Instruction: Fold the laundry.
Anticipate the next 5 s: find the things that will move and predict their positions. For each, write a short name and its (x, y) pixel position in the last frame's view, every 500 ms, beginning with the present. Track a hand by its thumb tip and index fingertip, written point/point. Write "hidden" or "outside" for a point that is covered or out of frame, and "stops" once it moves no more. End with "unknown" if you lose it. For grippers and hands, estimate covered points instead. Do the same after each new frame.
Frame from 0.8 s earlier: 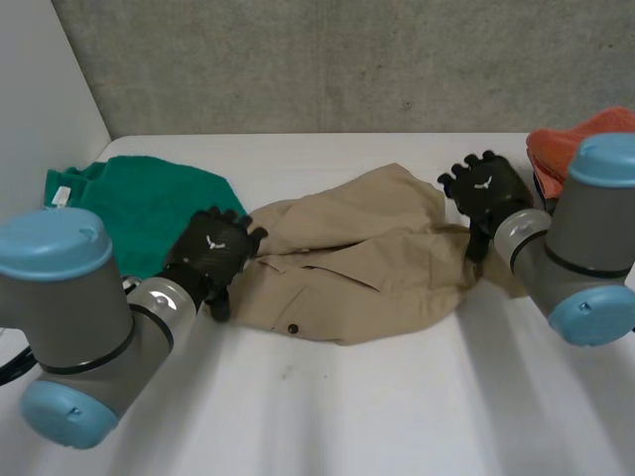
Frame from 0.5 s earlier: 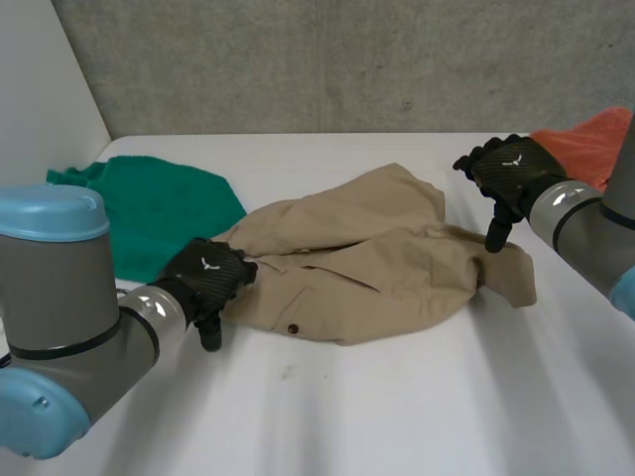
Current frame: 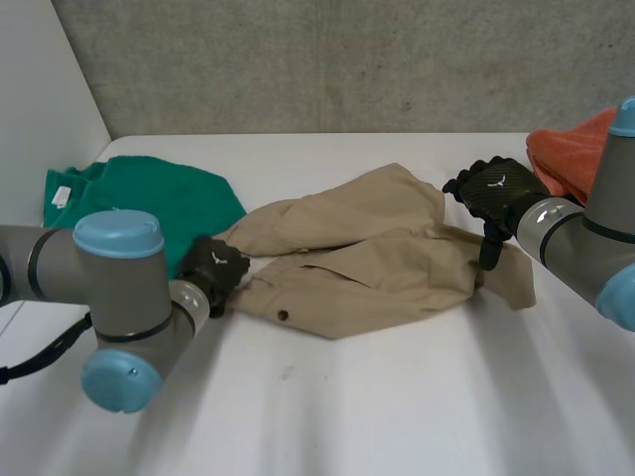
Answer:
khaki shorts: (363, 258) (281, 261) (269, 284) (273, 293) (269, 296) (275, 308) (277, 314) (259, 262) (269, 195) (290, 231) (298, 261)
left robot hand: (217, 311)/(245, 268) (324, 263)/(361, 224) (280, 257)/(311, 190) (187, 298)/(211, 242) (161, 319)/(187, 273) (156, 318)/(187, 254) (170, 336)/(202, 272) (161, 261)/(182, 223) (131, 121)/(141, 89) (189, 129)/(197, 97) (228, 157)/(238, 127)
right robot hand: (486, 266)/(446, 189) (514, 237)/(480, 158) (483, 259)/(446, 179) (423, 298)/(396, 248) (415, 300)/(397, 262) (438, 285)/(416, 231) (437, 313)/(411, 254) (425, 269)/(409, 235) (448, 114)/(440, 91) (450, 126)/(442, 96) (437, 174)/(430, 143)

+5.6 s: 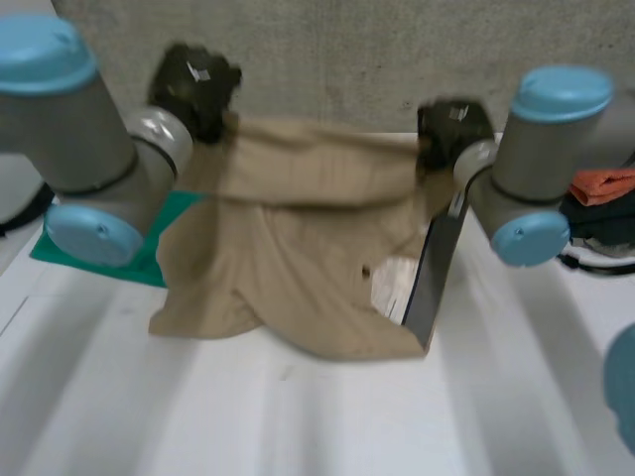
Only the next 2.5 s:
khaki shorts: (303, 243) (296, 115) (285, 194) (311, 260) (325, 280) (324, 278)
left robot hand: (215, 135)/(230, 104) outside outside (176, 120)/(181, 18) (185, 218)/(199, 128) (200, 380)/(229, 311)
right robot hand: (427, 165)/(422, 139) (473, 35)/(467, 15) (456, 63)/(453, 36) (450, 128)/(442, 56) (449, 208)/(435, 138) (449, 296)/(430, 264)

